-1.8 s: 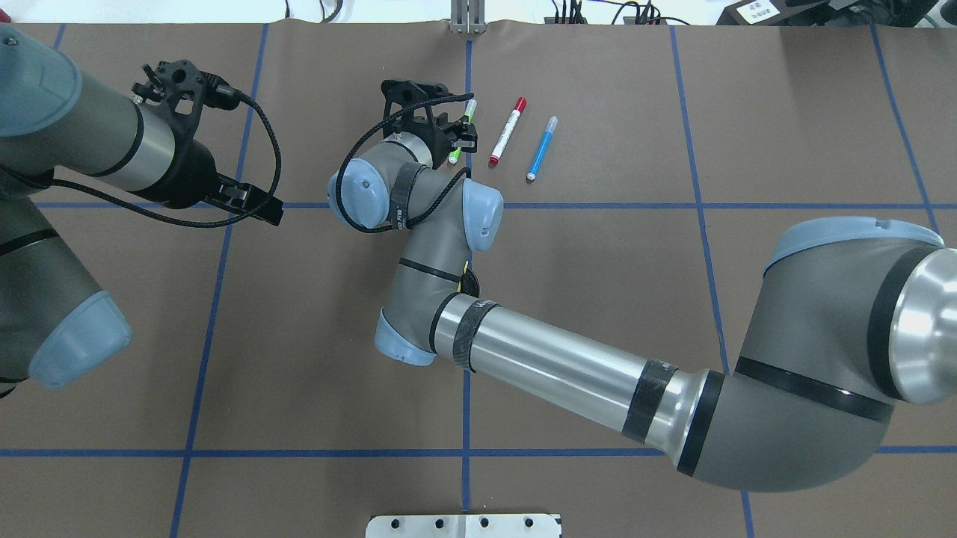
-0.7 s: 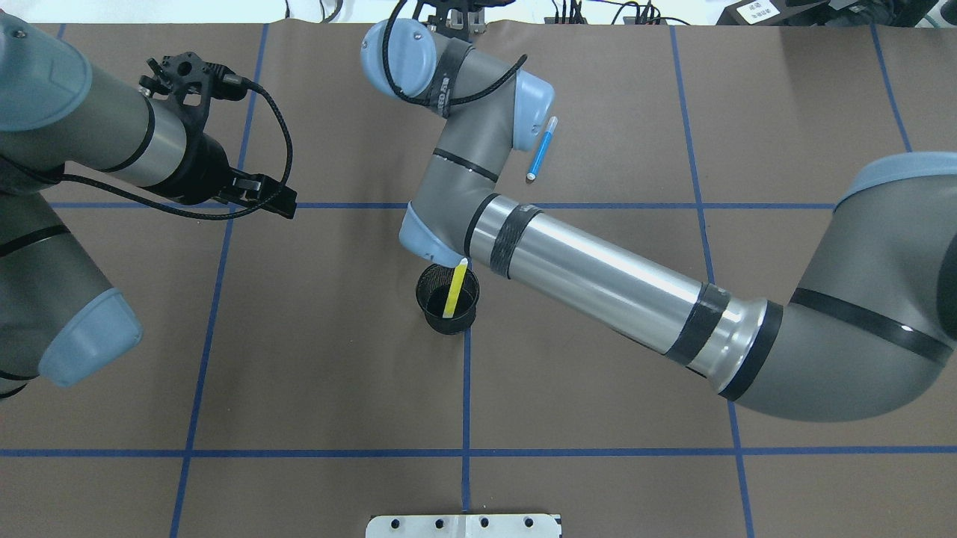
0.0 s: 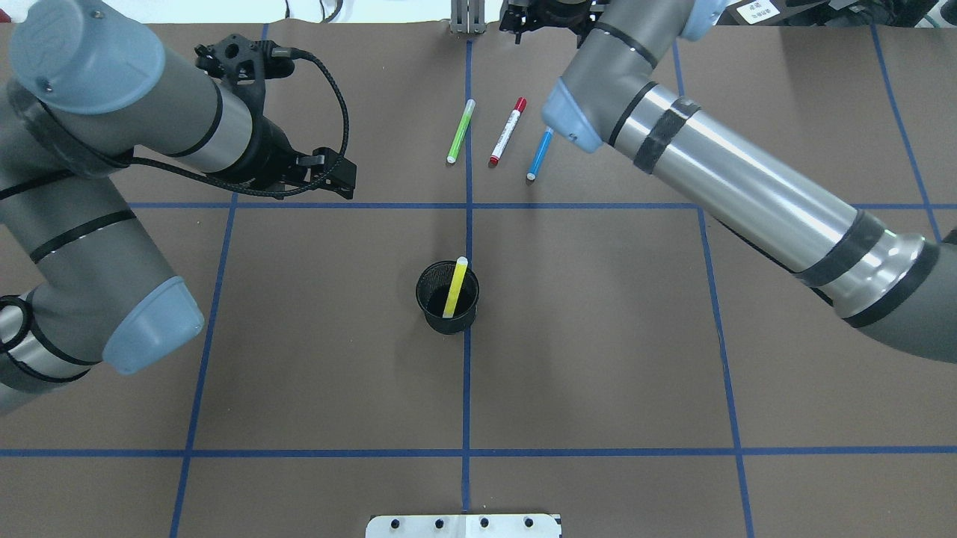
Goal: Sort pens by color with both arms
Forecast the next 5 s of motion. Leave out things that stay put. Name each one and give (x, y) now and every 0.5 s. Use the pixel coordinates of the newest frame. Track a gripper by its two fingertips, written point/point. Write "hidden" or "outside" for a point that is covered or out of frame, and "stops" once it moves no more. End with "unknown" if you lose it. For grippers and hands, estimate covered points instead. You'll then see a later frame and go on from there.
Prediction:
yellow marker: (455, 290) (455, 290) (455, 290) (455, 290) (455, 290) (455, 290) (455, 290) (455, 290) (457, 291) (462, 290) (459, 264)
robot's left gripper: (287, 191)/(350, 190) (340, 210)/(406, 209) (395, 233)/(455, 242) (428, 238)/(470, 252) (443, 246)/(477, 259) (449, 258)/(477, 269) (450, 260)/(476, 271) (452, 261)/(474, 270) (457, 263)/(469, 268) (464, 258)/(474, 262) (459, 242)/(471, 246)
robot's right gripper: (524, 38)/(581, 42) (612, 27)/(669, 27) (676, 29)/(730, 26) (682, 29)/(737, 27) (685, 31)/(739, 28) stops

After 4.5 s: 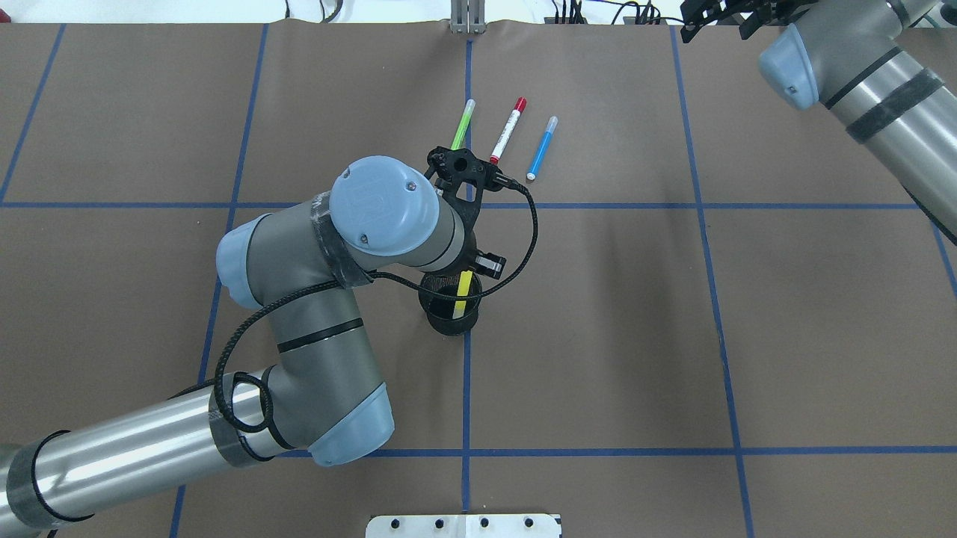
yellow marker: (462, 290) (459, 262) (457, 232) (463, 174) (466, 111) (442, 66) (423, 41) (415, 41) (420, 58) (428, 76) (422, 80)
robot's left gripper: (464, 257)/(475, 261) (458, 240)/(469, 244) (449, 190)/(461, 194) (448, 132)/(461, 134) (444, 71)/(455, 70) (414, 31)/(424, 30) (395, 3)/(405, 2) (390, 7)/(399, 6) (409, 35)/(418, 35) (414, 47)/(423, 47) (409, 50)/(418, 51)

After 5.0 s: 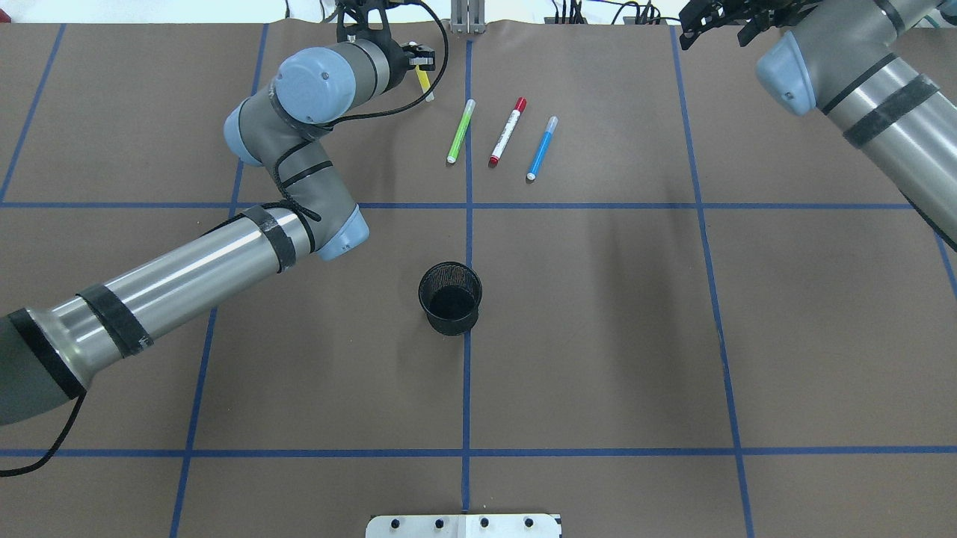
yellow marker: (423, 79) (411, 93) (378, 120) stops
robot's left gripper: (409, 50)/(419, 50) (394, 58)/(411, 60) (365, 70)/(406, 76) (357, 70)/(408, 78) (299, 93)/(354, 105) (184, 97)/(241, 119) (33, 108)/(91, 129) outside outside outside outside
robot's right gripper: (684, 46)/(737, 42) (684, 46)/(737, 42) (683, 45)/(737, 41) (685, 43)/(738, 39) (700, 30)/(755, 27) (748, 25)/(802, 20) (848, 56)/(900, 42) outside outside outside outside

